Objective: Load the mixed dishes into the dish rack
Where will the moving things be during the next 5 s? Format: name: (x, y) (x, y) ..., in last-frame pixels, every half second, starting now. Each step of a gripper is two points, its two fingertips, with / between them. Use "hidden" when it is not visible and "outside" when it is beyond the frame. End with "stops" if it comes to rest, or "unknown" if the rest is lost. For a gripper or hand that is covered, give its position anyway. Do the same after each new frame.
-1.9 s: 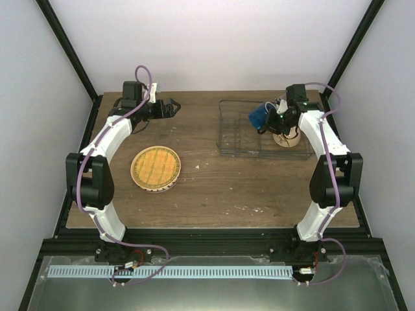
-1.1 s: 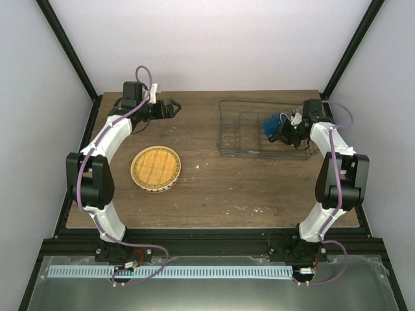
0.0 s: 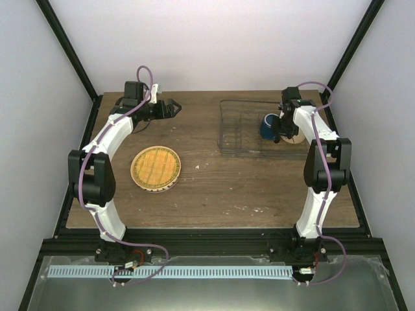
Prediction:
yellow woven plate: (156, 167) (156, 167) (156, 167) (156, 167) (156, 167) (156, 167) (156, 167) (156, 167) (157, 167) (165, 165) (164, 165)
orange plate: (156, 168) (156, 168) (156, 168) (156, 168) (156, 168) (156, 168) (156, 168) (156, 168) (157, 168) (165, 166) (165, 166)
white plate with dark stripes: (156, 170) (156, 170) (156, 170) (156, 170) (156, 170) (156, 170) (156, 170) (156, 170) (157, 170) (164, 168) (167, 168)
robot's left gripper: (163, 110)/(181, 107) (163, 110)/(180, 107) (153, 114)/(173, 111) (136, 141)/(158, 137) (128, 162)/(152, 156) (133, 168)/(154, 162) (134, 171)/(155, 165) (133, 170)/(154, 164) (136, 172)/(155, 167) (148, 171)/(152, 170) (146, 176)/(147, 176)
robot's right gripper: (276, 133)/(283, 134) (275, 132)/(284, 133) (278, 113)/(289, 114) (273, 101)/(284, 103) (265, 103)/(276, 104) (264, 107)/(275, 108) (264, 107)/(275, 108) (264, 107)/(275, 108) (264, 108)/(275, 109) (261, 110)/(272, 111) (257, 112)/(268, 112)

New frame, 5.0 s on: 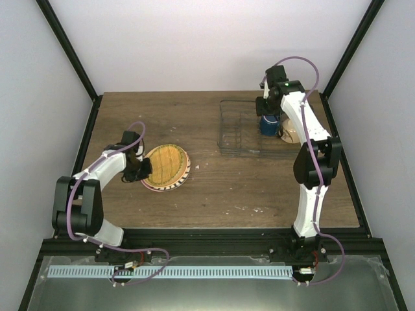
robot's left gripper: (147, 176)/(148, 176) (145, 175)/(145, 175) (141, 176)/(148, 174) (141, 177)/(148, 174) (139, 179)/(146, 176) (141, 179)/(148, 175) (141, 173)/(148, 169) (138, 178)/(150, 171) (141, 178)/(152, 171) (144, 178)/(153, 172) (149, 175)/(151, 174)
robot's right gripper: (257, 112)/(268, 112) (237, 116)/(248, 115) (227, 120)/(237, 118) (227, 120)/(238, 117) (228, 120)/(238, 117) (227, 120)/(238, 117) (227, 120)/(238, 118) (227, 120)/(238, 118) (227, 121)/(239, 118) (223, 122)/(244, 116) (223, 122)/(244, 116)

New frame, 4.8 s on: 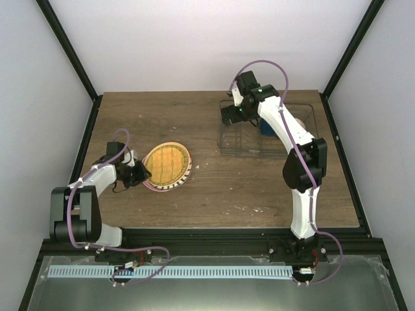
yellow woven plate: (166, 165) (168, 166) (169, 164) (169, 159) (167, 149) (164, 140) (159, 127) (157, 123) (159, 128) stops
orange plate: (167, 164) (170, 166) (171, 164) (170, 159) (168, 149) (165, 140) (160, 126) (158, 123) (159, 128) stops
robot's left gripper: (147, 178)/(151, 175) (149, 175)/(151, 174) (148, 171)/(150, 170) (148, 167)/(149, 166) (146, 161)/(146, 160) (144, 148)/(145, 147) (141, 135)/(141, 134) (138, 129)/(139, 129) (138, 135)/(139, 134) (136, 136)/(139, 133) (130, 123)/(138, 113)
robot's right gripper: (223, 122)/(244, 116) (223, 122)/(244, 116) (219, 123)/(240, 118) (219, 123)/(239, 118) (218, 124)/(238, 119) (217, 123)/(238, 118) (217, 120)/(237, 115) stops

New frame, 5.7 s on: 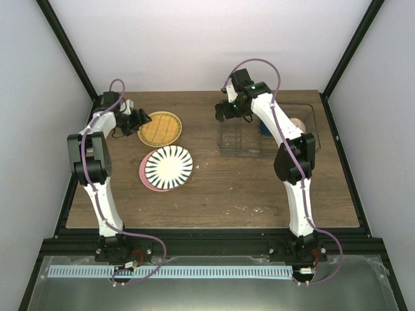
yellow woven plate: (160, 129) (160, 129) (160, 129) (160, 129) (161, 128) (166, 128) (170, 130) (167, 127) (172, 115) (186, 115) (190, 116)
orange plate: (160, 129) (160, 129) (160, 129) (160, 129) (161, 129) (166, 129) (170, 130) stops
robot's left gripper: (138, 128)/(150, 120) (139, 129)/(152, 121) (138, 130)/(153, 123) (139, 132)/(154, 125) (144, 132)/(153, 128) (151, 133)/(153, 132) (151, 132)/(152, 131) (149, 128)/(149, 127) (151, 110)/(151, 110) (166, 112)/(166, 112) (171, 118)/(171, 117)
robot's right gripper: (216, 118)/(236, 113) (216, 118)/(237, 113) (218, 119)/(238, 113) (218, 119)/(239, 114) (219, 119)/(239, 113) (219, 121)/(240, 115) (216, 121)/(237, 116) (208, 124)/(226, 121) (200, 118)/(215, 117) (195, 116)/(208, 116) (198, 115)/(199, 115)

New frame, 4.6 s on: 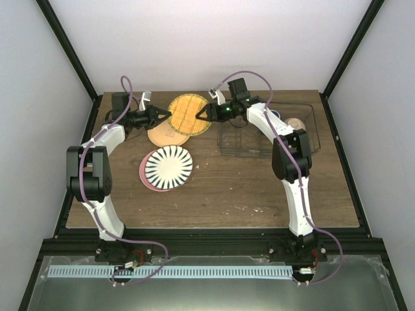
yellow woven plate: (189, 115) (192, 114) (208, 106) (234, 101) (239, 106) (241, 108) (240, 115) (239, 120) (239, 120) (240, 117) (242, 116)
robot's left gripper: (170, 114)/(170, 114) (170, 119)/(172, 117) (156, 101)/(166, 94) (151, 105)/(162, 97) (152, 107)/(163, 99) (152, 108)/(163, 99) (151, 105)/(161, 95) (150, 107)/(160, 97) stops
robot's right gripper: (196, 117)/(204, 118) (199, 114)/(200, 114) (224, 94)/(225, 94) (244, 101)/(244, 100) (252, 99)/(252, 98) (251, 106)/(251, 105) (250, 110)/(250, 109) (256, 117)/(257, 109) (257, 113)/(258, 112) (260, 111)/(261, 109) (262, 112)/(262, 110)

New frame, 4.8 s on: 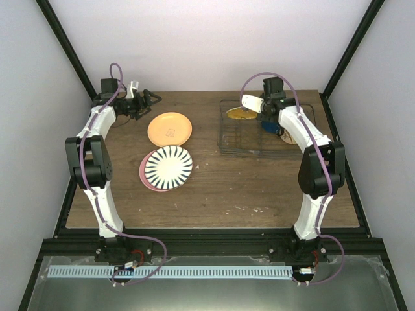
yellow woven plate: (243, 113) (242, 118) (241, 119) (241, 119) (237, 120) (234, 118) (234, 112) (239, 102) (241, 116) (241, 122) (241, 120)
robot's left gripper: (150, 109)/(160, 99) (150, 108)/(160, 98) (151, 109)/(161, 98) (151, 109)/(161, 98) (151, 111)/(161, 100) (152, 114)/(162, 103) (153, 114)/(162, 103) (153, 114)/(163, 103) (154, 116)/(163, 106) stops
robot's right gripper: (262, 108)/(263, 107) (261, 113)/(262, 112) (265, 117)/(268, 109) (265, 116)/(267, 109) (253, 115)/(255, 110) (252, 113)/(253, 111) (252, 106)/(253, 105) (261, 98)/(262, 97) (262, 110)/(263, 109) (262, 122)/(263, 121) (263, 120)/(264, 119)

